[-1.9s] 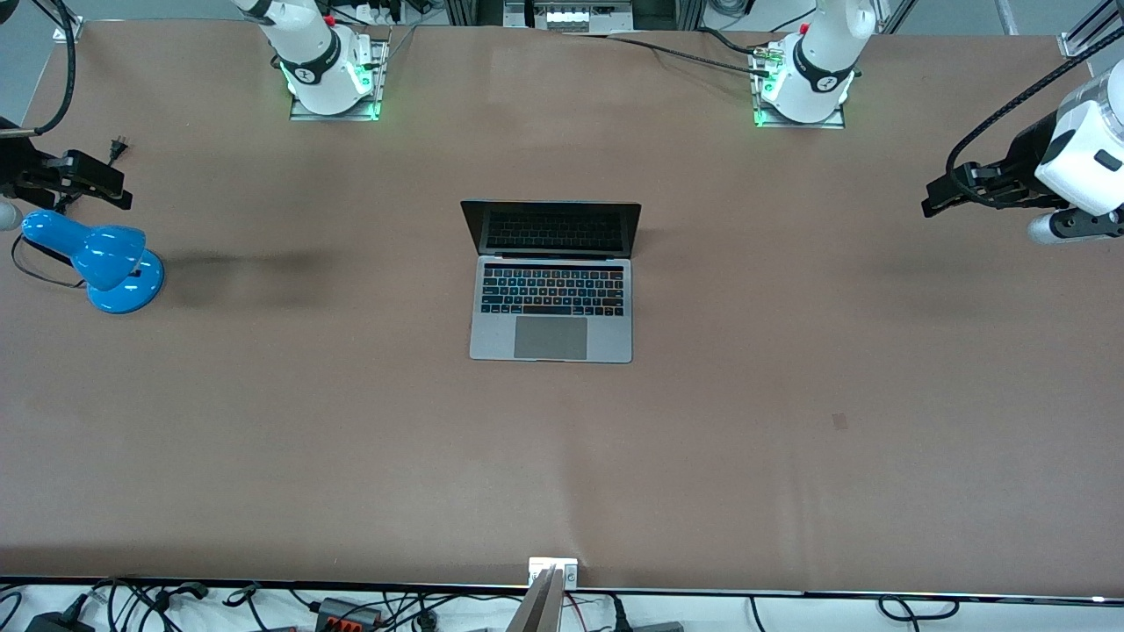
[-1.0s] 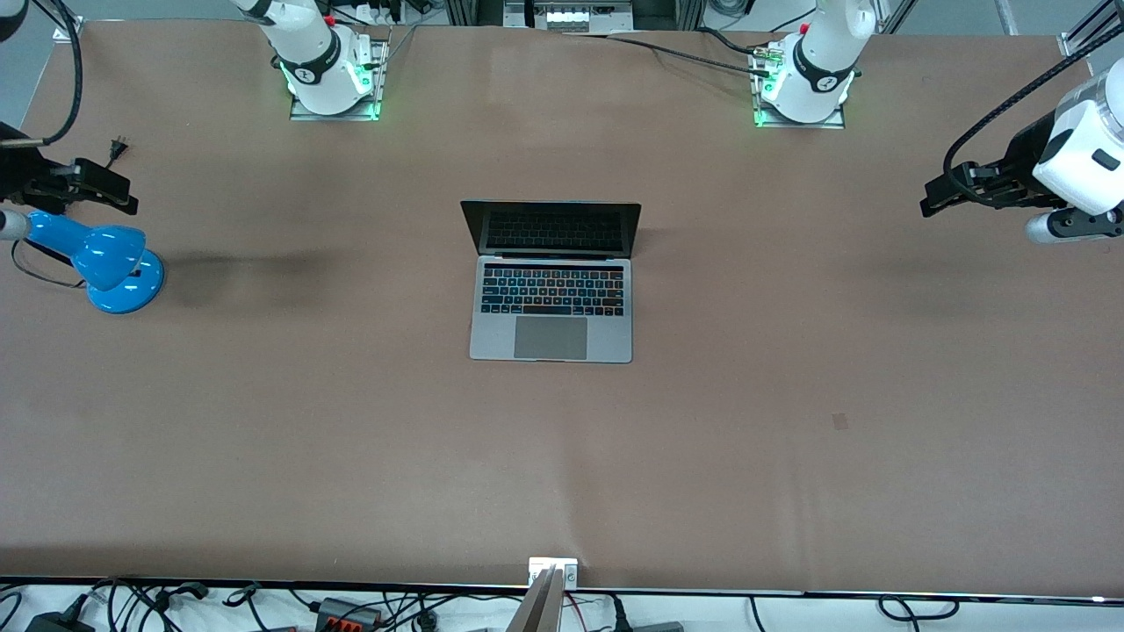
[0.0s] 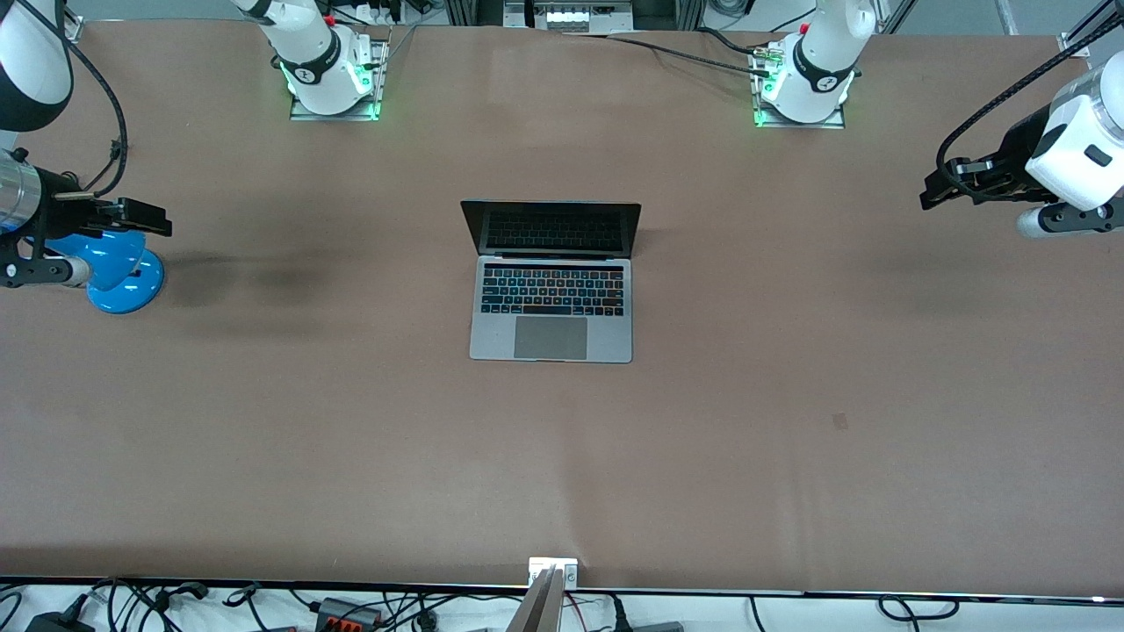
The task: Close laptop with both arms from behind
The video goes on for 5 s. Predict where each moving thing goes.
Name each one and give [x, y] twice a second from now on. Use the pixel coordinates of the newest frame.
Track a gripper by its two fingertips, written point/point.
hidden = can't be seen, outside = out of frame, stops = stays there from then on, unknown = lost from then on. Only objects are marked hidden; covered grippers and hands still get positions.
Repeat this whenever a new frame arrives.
robot's left gripper: [923, 203]/[974, 198] [944, 195]/[946, 195] [930, 195]/[930, 195] [865, 199]/[866, 199] [764, 200]/[765, 200] [710, 196]/[710, 196] [675, 200]/[676, 200] [665, 187]/[665, 187] [651, 190]/[651, 190] [630, 193]/[630, 193] [620, 207]/[620, 207]
robot's right gripper: [103, 231]/[167, 229] [138, 203]/[166, 202] [157, 184]/[158, 184] [198, 157]/[199, 157] [262, 122]/[263, 122] [320, 124]/[320, 124] [397, 109]/[397, 109] [444, 129]/[445, 129] [490, 164]/[491, 164] [503, 184]/[504, 184] [512, 202]/[513, 202]

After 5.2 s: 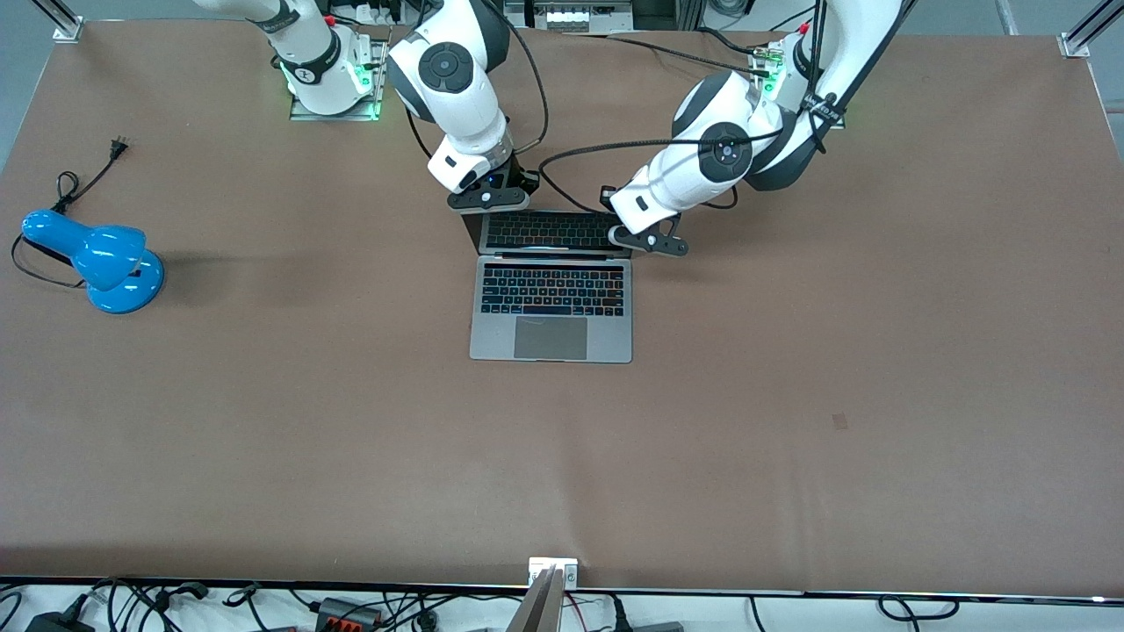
silver laptop: [551, 286] [551, 295] [551, 301] stops
robot's left gripper: [617, 214]/[617, 214] [616, 231]/[616, 231] [617, 252]/[617, 252] [618, 277]/[618, 277] [614, 298]/[615, 298] [610, 309]/[611, 310] [611, 318]/[612, 318] [613, 324]/[614, 324] [636, 320]/[636, 320] [760, 265]/[761, 265] [864, 253]/[865, 253]
robot's right gripper: [514, 208]/[514, 208] [519, 223]/[520, 223] [521, 250]/[522, 250] [509, 280]/[510, 280] [510, 291]/[510, 291] [511, 303]/[511, 303] [512, 307]/[512, 307] [512, 308]/[513, 308] [512, 309]/[512, 309] [492, 290]/[493, 290] [386, 263]/[424, 259]

